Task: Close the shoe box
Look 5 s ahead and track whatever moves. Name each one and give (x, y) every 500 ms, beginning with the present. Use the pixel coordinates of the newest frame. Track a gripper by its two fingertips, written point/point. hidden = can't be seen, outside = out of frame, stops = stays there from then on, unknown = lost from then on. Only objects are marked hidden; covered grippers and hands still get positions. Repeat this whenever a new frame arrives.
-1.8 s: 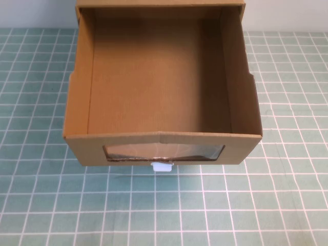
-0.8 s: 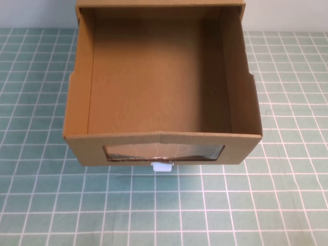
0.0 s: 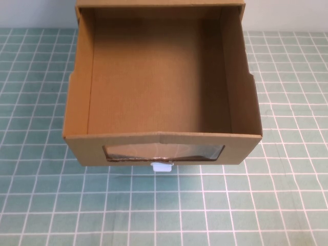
brown cardboard shoe box drawer: (162, 85) (162, 85) (162, 85) (162, 85) (162, 85) (162, 85) (162, 85) (162, 82) (164, 68) (164, 62) (163, 56)
left gripper: outside outside (32, 22)/(27, 36) outside (97, 0)/(89, 2) (97, 0)/(89, 2) (97, 0)/(89, 2) (98, 0)/(89, 2) (101, 0)/(93, 3) (111, 1)/(105, 5) (111, 1)/(105, 5)
right gripper: outside outside outside outside outside outside outside (192, 146)/(198, 160) (164, 96)/(166, 107) (162, 70)/(164, 82) (173, 49)/(174, 61)

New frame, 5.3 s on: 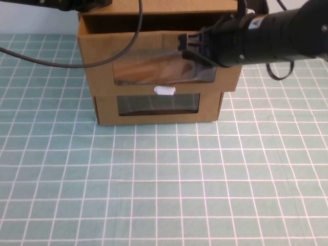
brown cardboard shoe box drawer: (162, 52) (161, 45) (160, 42) (160, 39) (159, 36) stops
right gripper: (179, 37)/(179, 49) (166, 19)/(167, 33) (164, 15)/(164, 30) outside outside outside outside (320, 237)/(325, 235) outside outside outside

